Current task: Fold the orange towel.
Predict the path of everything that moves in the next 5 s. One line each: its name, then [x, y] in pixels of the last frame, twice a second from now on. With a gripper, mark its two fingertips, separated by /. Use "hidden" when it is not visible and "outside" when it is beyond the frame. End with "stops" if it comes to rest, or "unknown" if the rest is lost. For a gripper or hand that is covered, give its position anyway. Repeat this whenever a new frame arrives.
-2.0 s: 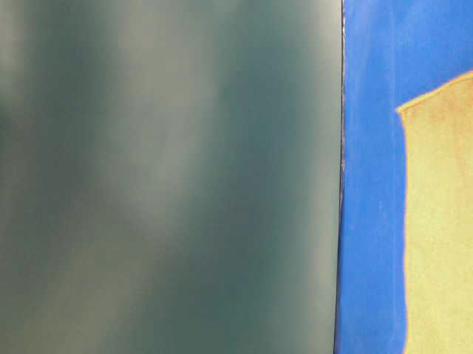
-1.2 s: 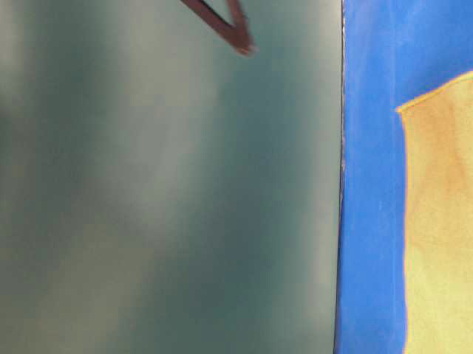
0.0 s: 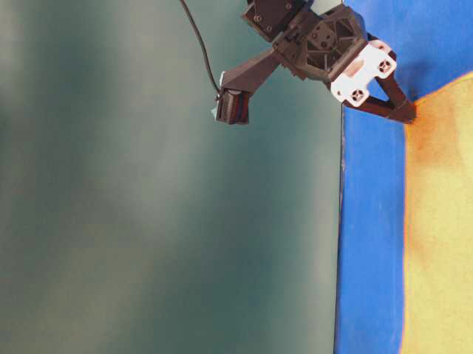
orange towel: [441, 220] [440, 221] [430, 220] [433, 220] [466, 111] [469, 85] [470, 84] [470, 84] [470, 84] hidden hidden
right gripper: [410, 122]/[415, 117] [410, 122]/[415, 117] [378, 125]/[382, 121] [394, 115]/[398, 111] [472, 52]/[472, 46] [472, 31]/[472, 26] [472, 26]/[472, 23] [472, 59]/[472, 53] [455, 84]/[462, 74] [469, 79]/[471, 73] [472, 80]/[472, 75]

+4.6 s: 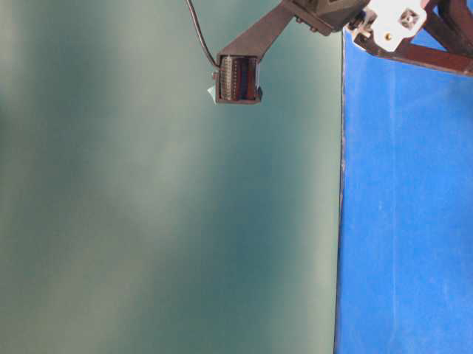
orange towel: hidden hidden hidden [423, 190] [404, 188] [374, 184] [393, 133] [383, 50] [403, 25] [425, 72] [427, 108]
right gripper: [472, 77]/[472, 72] [472, 81]/[472, 76] [455, 84]/[456, 77] [371, 82]/[378, 74] [329, 86]/[335, 79] [282, 112]/[285, 108] [262, 135]/[265, 131] [251, 85]/[255, 81] [269, 52]/[273, 48] [315, 114]/[319, 110] [338, 152]/[342, 148]
left gripper: outside outside outside outside outside [320, 250]/[330, 257] [296, 126]/[308, 135] [298, 17]/[313, 19] [331, 0]/[346, 0] [434, 63]/[443, 71] [472, 174]/[472, 184]

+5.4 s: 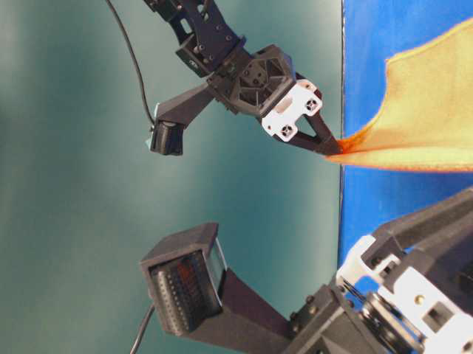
orange towel: [427, 109] [428, 116] [429, 122] [430, 128] [430, 128] [430, 128] [430, 128] [430, 128] [424, 130] [414, 132] [419, 129]
right gripper: [336, 155]/[341, 150] [317, 112]/[324, 105] [298, 70]/[307, 59] [279, 27]/[290, 13] [271, 30]/[282, 18] [320, 53]/[328, 44] [383, 74]/[388, 68] [399, 78]/[403, 72] [384, 78]/[388, 72] [362, 80]/[366, 74] [374, 71]/[379, 64]
left gripper: [472, 176]/[472, 186] outside outside outside [245, 313]/[255, 321] [291, 240]/[298, 246] [366, 182]/[374, 188] [394, 180]/[401, 184] [380, 184]/[386, 189] [358, 189]/[364, 194] [374, 199]/[379, 205]

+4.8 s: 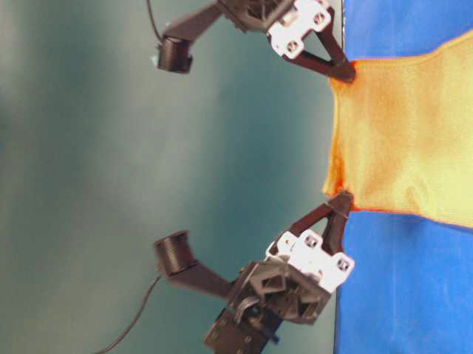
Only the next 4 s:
orange towel: [409, 133] [433, 123] [456, 114] [456, 120] [456, 126] stops
right gripper: [350, 81]/[354, 74] [406, 58]/[411, 51] [464, 36]/[471, 28] [454, 26]/[461, 15] [444, 15]/[452, 2] outside outside outside outside
left gripper: [345, 191]/[352, 196] [410, 210]/[414, 216] [472, 228]/[472, 235] [461, 246]/[472, 264] [448, 265]/[472, 294] outside outside outside outside

